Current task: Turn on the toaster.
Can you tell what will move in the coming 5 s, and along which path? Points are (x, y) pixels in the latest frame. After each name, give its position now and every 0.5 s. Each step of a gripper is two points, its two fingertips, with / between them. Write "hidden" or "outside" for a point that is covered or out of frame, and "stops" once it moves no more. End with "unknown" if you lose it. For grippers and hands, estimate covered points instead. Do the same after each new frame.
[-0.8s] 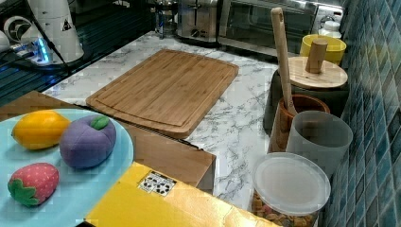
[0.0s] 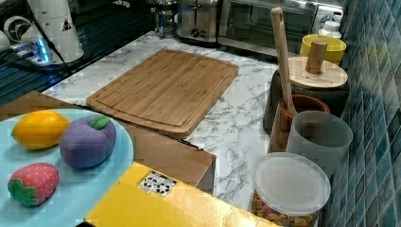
black toaster lever: (194, 7) (194, 7) (194, 7) (194, 7) (194, 7) (194, 7) (194, 7) (194, 8) (194, 11) (194, 14) (194, 17)
black robot gripper: outside outside outside outside outside outside outside (191, 4)/(195, 4) (191, 8)/(195, 8) (191, 11)/(195, 11) (191, 15)/(196, 15)

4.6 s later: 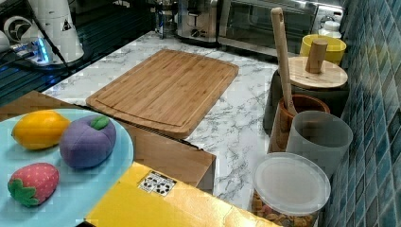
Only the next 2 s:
black toaster lever: (194, 14) (194, 18) (194, 21) stops
black robot gripper: (191, 12)/(195, 12) (191, 15)/(196, 15) (192, 19)/(196, 19) stops

